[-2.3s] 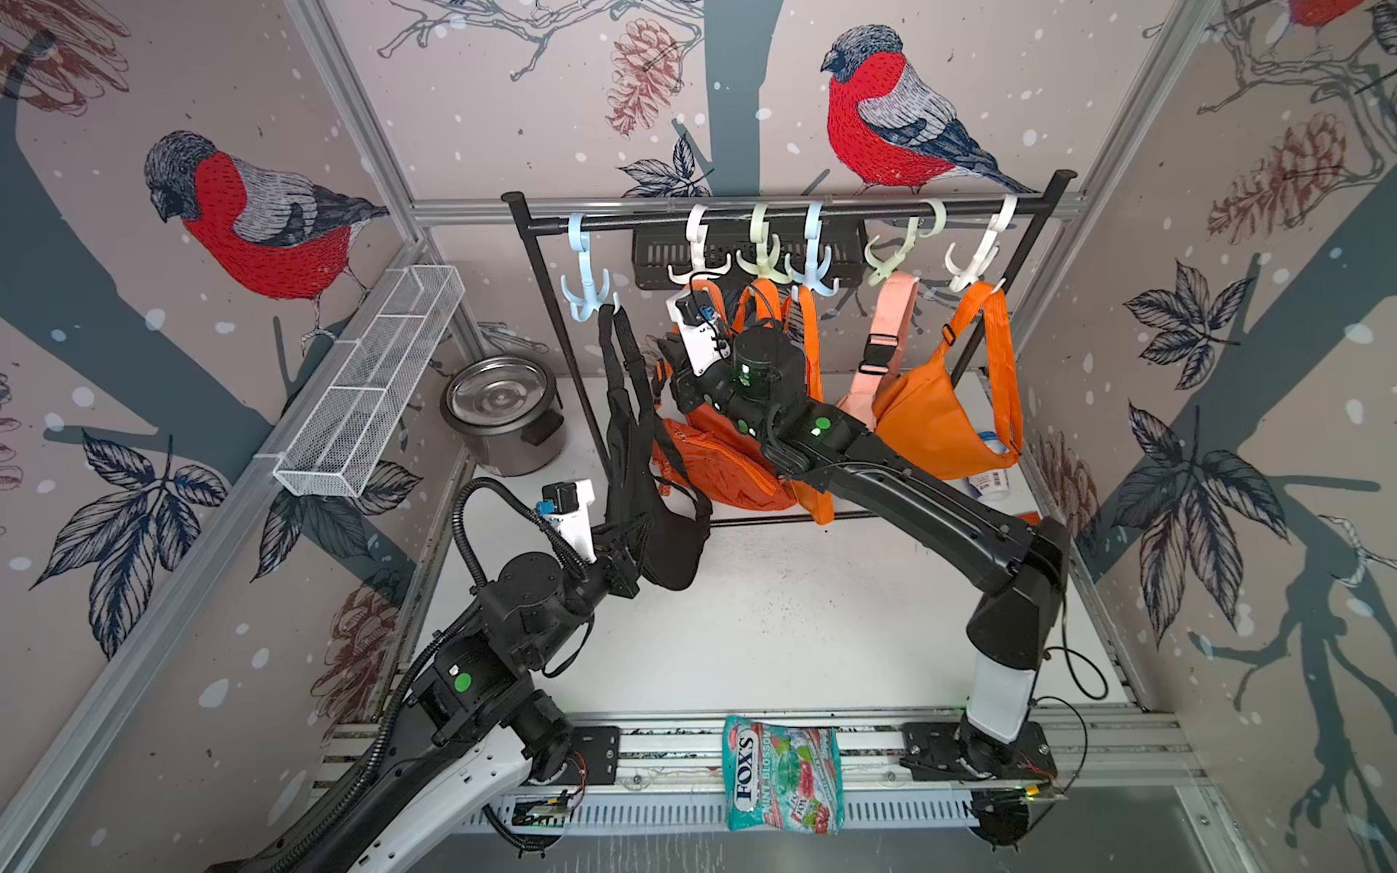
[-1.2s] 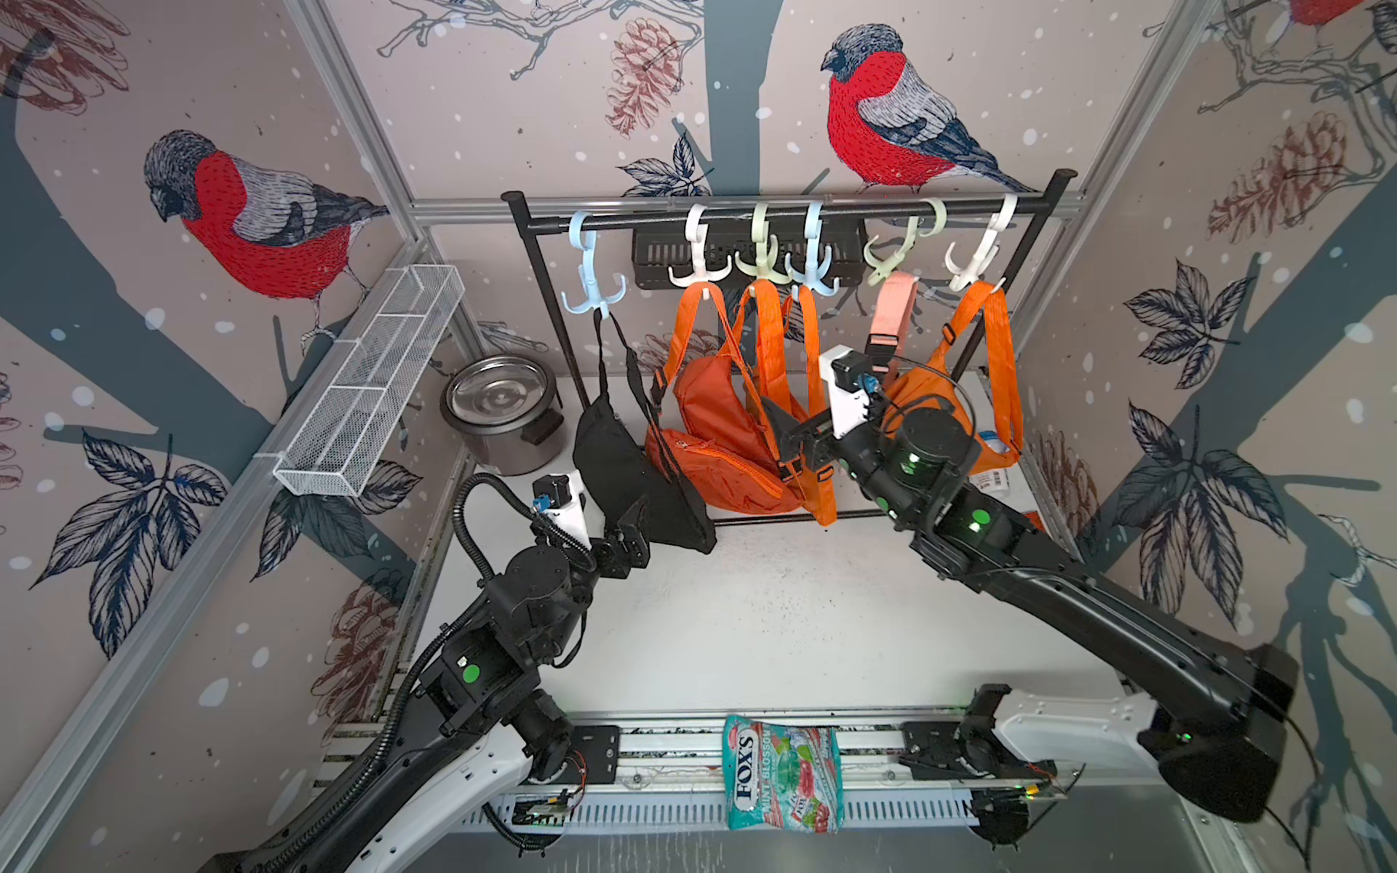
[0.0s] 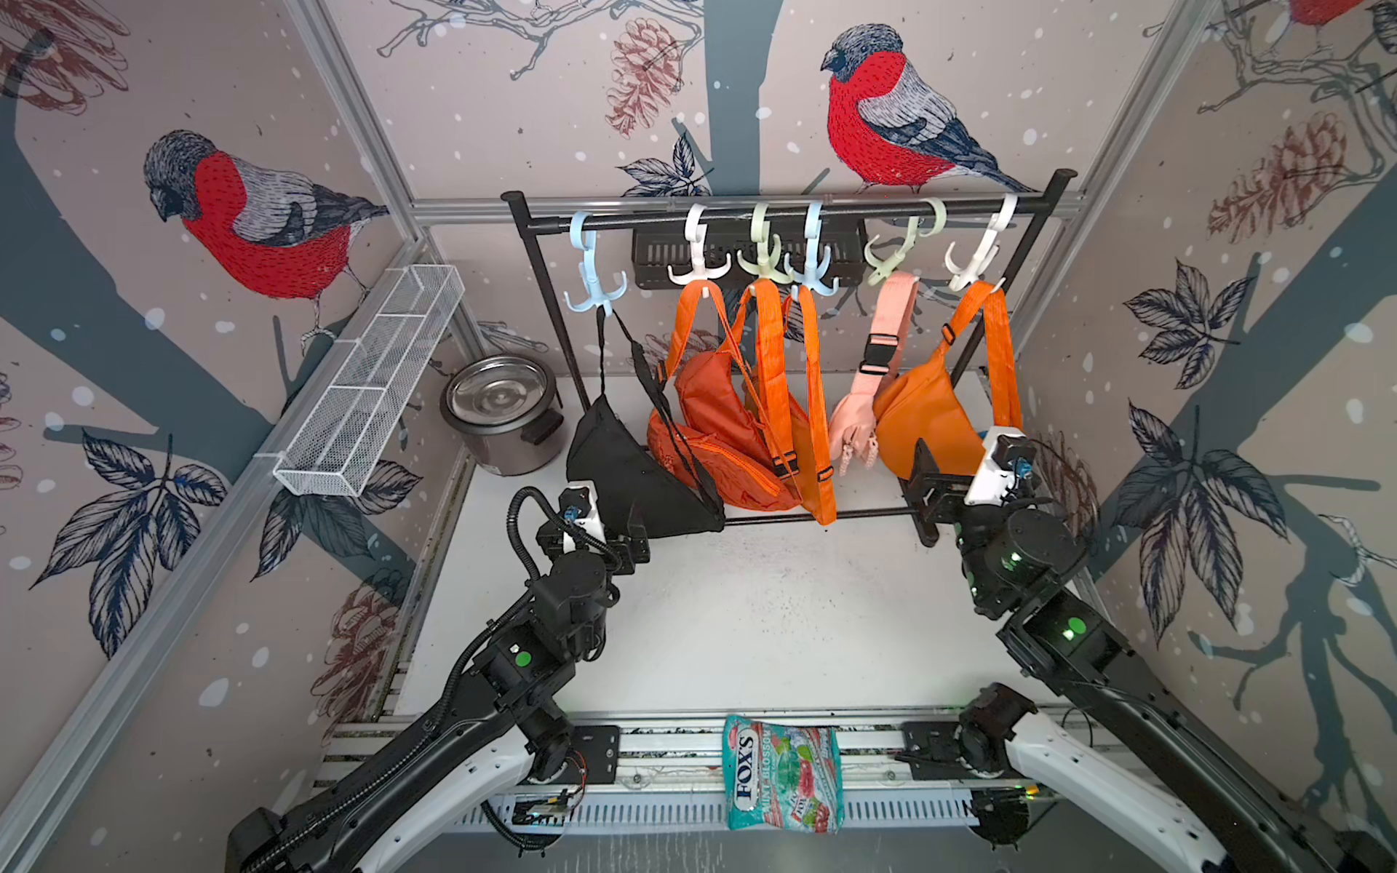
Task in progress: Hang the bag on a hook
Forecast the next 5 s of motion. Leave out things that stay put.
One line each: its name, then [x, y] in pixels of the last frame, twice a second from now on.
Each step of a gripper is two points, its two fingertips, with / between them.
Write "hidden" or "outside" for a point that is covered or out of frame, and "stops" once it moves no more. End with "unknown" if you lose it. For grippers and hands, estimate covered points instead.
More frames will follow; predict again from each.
robot's left gripper: [573, 504]/[635, 501] [546, 523]/[607, 512] [535, 545]/[596, 531] [534, 560]/[594, 546] [537, 555]/[595, 545] [532, 550]/[589, 537] [513, 553]/[569, 532] [504, 554]/[559, 529] [494, 556]/[548, 528] [483, 547]/[536, 515] [486, 536]/[541, 504]
robot's right gripper: [921, 442]/[993, 447] [953, 475]/[1021, 496] [940, 512]/[1006, 533] [933, 535]/[998, 554] [947, 539]/[1010, 564] [948, 525]/[1009, 550] [928, 500]/[986, 518] [896, 508]/[947, 510] [943, 480]/[1004, 500] [956, 495]/[1016, 519] [940, 504]/[1000, 520]

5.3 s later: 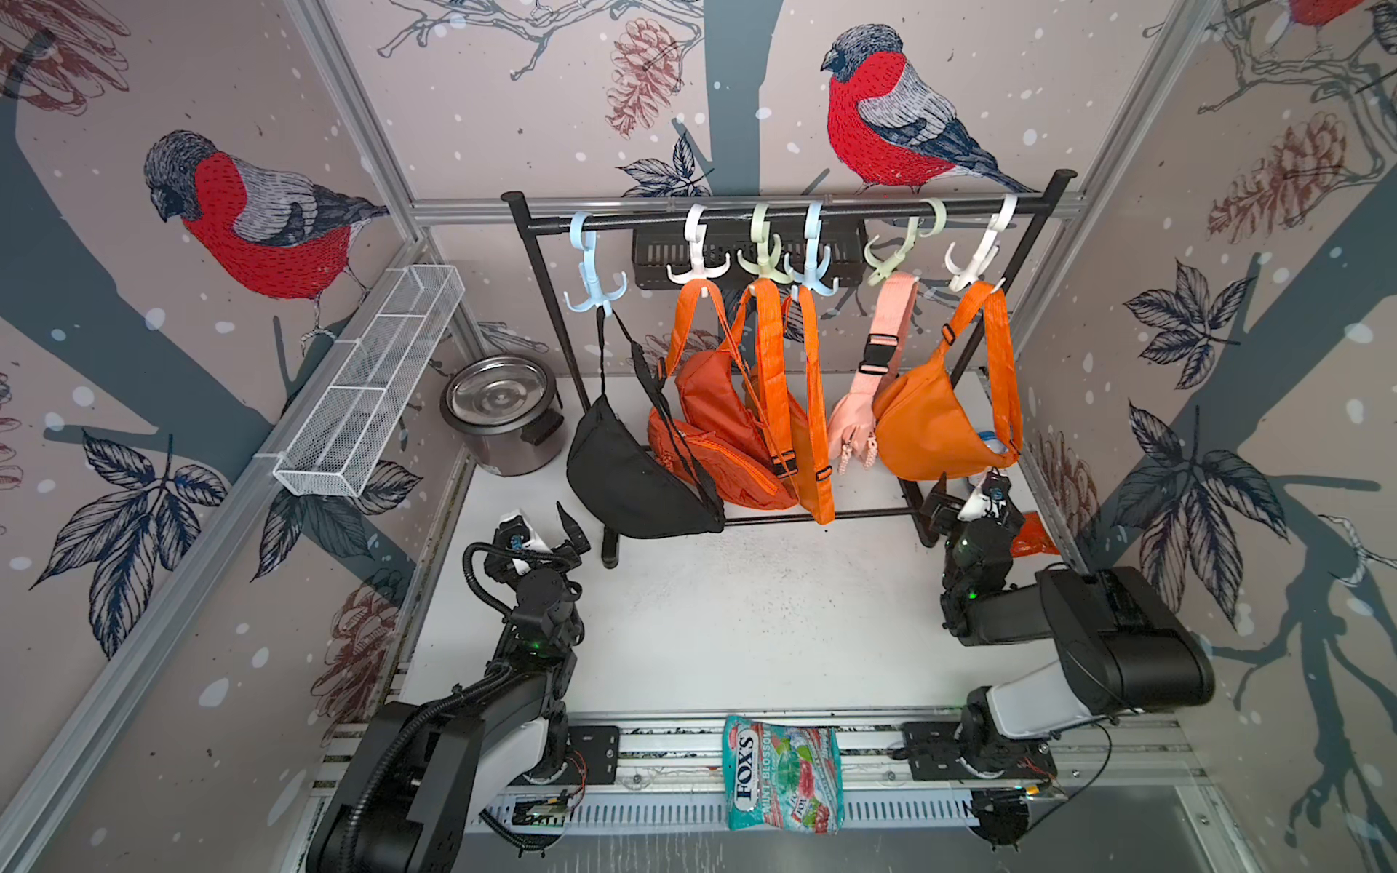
robot's left gripper: [500, 530]/[557, 505] [515, 524]/[571, 508] [543, 482]/[598, 482] stops

